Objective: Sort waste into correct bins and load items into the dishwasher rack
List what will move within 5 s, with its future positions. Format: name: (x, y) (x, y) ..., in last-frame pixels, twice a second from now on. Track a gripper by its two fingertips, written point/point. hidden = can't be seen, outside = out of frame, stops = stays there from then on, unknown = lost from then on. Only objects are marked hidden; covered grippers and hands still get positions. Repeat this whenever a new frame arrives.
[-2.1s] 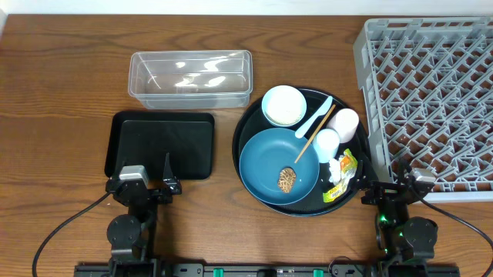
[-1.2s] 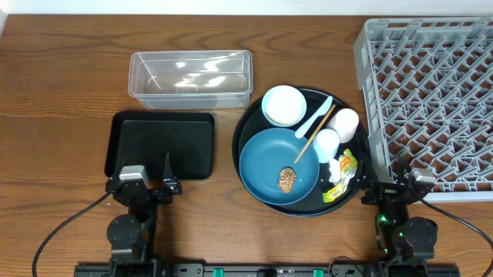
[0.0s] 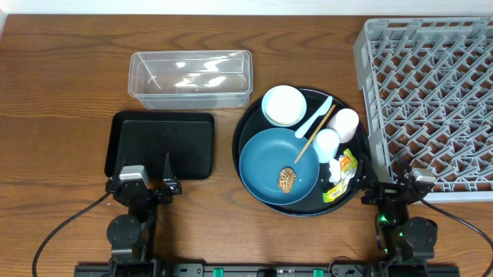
left gripper: (123, 156)/(168, 153) (123, 156)/(168, 153) (123, 156)/(168, 153) (123, 156)/(168, 153) (123, 156)/(168, 153) (123, 156)/(168, 153) (123, 156)/(168, 153) (123, 156)/(168, 153) (123, 156)/(168, 153) (133, 154)/(176, 154) (157, 149)/(196, 156)
right gripper: (362, 156)/(402, 158) (362, 156)/(402, 158) (362, 156)/(402, 158) (362, 156)/(402, 158) (362, 156)/(402, 158) (358, 158)/(398, 158) (362, 157)/(399, 152) (380, 151)/(411, 139) (398, 145)/(424, 126) (412, 139)/(434, 116) (418, 133)/(439, 111)

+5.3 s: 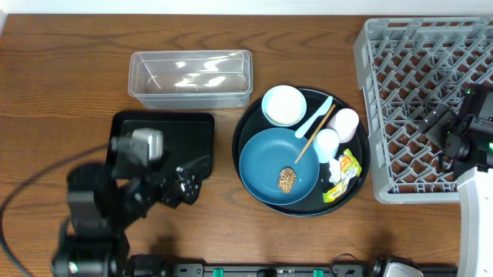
yellow-green wrapper: (342, 176) (342, 176) (342, 176) (342, 176) (342, 176) (342, 176) (342, 176) (342, 176) (344, 181) (348, 189) (343, 200)
wooden chopstick: (315, 134) (315, 134) (315, 134) (315, 134) (315, 134) (315, 134) (315, 134) (315, 134) (317, 136) (319, 140) (320, 147)
pale pink cup: (344, 125) (344, 125) (344, 125) (344, 125) (344, 125) (344, 125) (344, 125) (344, 125) (343, 126) (343, 128) (345, 137)
light blue cup: (326, 145) (326, 145) (326, 145) (326, 145) (326, 145) (326, 145) (326, 145) (326, 145) (328, 148) (331, 153) (330, 160)
crumpled white napkin: (337, 170) (337, 170) (337, 170) (337, 170) (337, 170) (337, 170) (337, 170) (337, 170) (340, 174) (344, 179) (341, 189)
left gripper: (171, 146)/(208, 157) (221, 142)/(247, 168) (241, 148)/(260, 173) (243, 151)/(259, 172) (243, 151)/(259, 172) (244, 150)/(261, 170) (244, 153)/(260, 172) (245, 153)/(261, 171) (246, 154)/(259, 166) (246, 156)/(255, 163) (242, 158)/(248, 163)

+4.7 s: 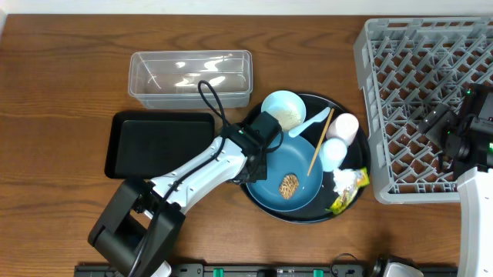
blue plate: (283, 172) (273, 170) (260, 161) (220, 142) (169, 124) (120, 117) (103, 129) (95, 131) (106, 123) (101, 122) (99, 122)
brown food scrap: (288, 186) (282, 185) (277, 175) (241, 153) (193, 133) (143, 122) (129, 139) hidden hidden hidden (156, 137)
yellow-green wrapper: (350, 192) (340, 202) (332, 205) stops
light blue rice bowl: (283, 111) (290, 112) (294, 111) stops
light blue plastic knife: (310, 122) (315, 131) (319, 142) stops
wooden chopstick: (320, 142) (320, 147) (322, 148) (316, 154) stops
pale pink cup: (343, 129) (346, 139) (347, 145) stops
light blue cup: (332, 155) (329, 162) (326, 165) stops
crumpled white napkin: (345, 182) (339, 191) (335, 197) stops
left gripper: (246, 157)/(253, 162) (236, 156)/(242, 160) (222, 150)/(228, 154) (180, 136)/(186, 139) (129, 122)/(136, 125) (86, 120)/(92, 123) (79, 120)/(85, 123) (75, 116)/(81, 120) (83, 118)/(89, 122) (78, 121)/(84, 124) (77, 122)/(82, 125)

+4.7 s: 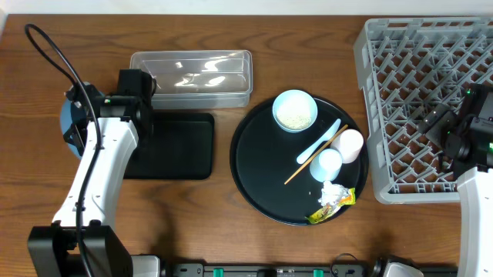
blue plate: (99, 122) (99, 122) (98, 117) (109, 111) (192, 121) (241, 143) (252, 151) (255, 155) (256, 162) stops
left gripper: (77, 122)/(82, 125) (77, 122)/(82, 125) (74, 127)/(79, 130) (81, 129)/(87, 132) (151, 134)/(157, 138) (200, 142)/(206, 145) (214, 142)/(220, 146) (219, 145)/(225, 149) (220, 150)/(227, 154) (218, 149)/(227, 156) (214, 142)/(227, 157)

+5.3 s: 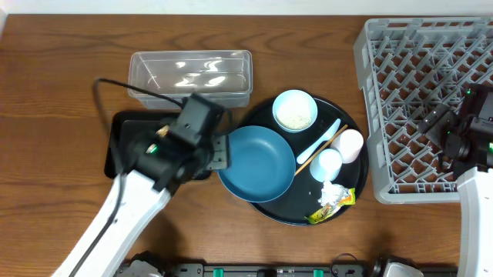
left gripper: (211, 138)/(226, 157) (240, 157)/(261, 185) (263, 166)/(281, 194) (288, 178)/(305, 204) (304, 185)/(318, 212) (319, 187)/(332, 214) (324, 186)/(338, 211) (327, 186)/(341, 211) (328, 189)/(342, 211) (329, 192)/(343, 214) (327, 194)/(340, 215)

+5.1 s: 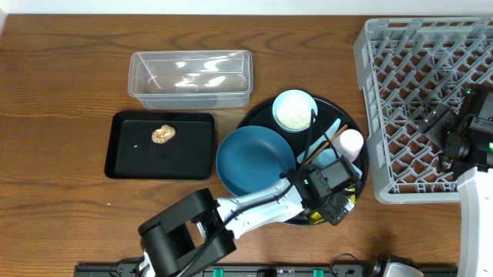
yellow-green wrapper: (332, 205) (332, 205) (332, 205) hidden hidden hidden (163, 43) (168, 45) (184, 50) (187, 66) (190, 81)
left gripper: (327, 195)/(339, 215) (328, 198)/(337, 212) (336, 205)/(340, 211) (344, 206)/(348, 211) (318, 180)/(322, 185) (252, 122)/(257, 127) (187, 65)/(191, 69) (162, 43)/(166, 47) (171, 48)/(175, 52) (162, 35)/(175, 36) (152, 23)/(176, 21)

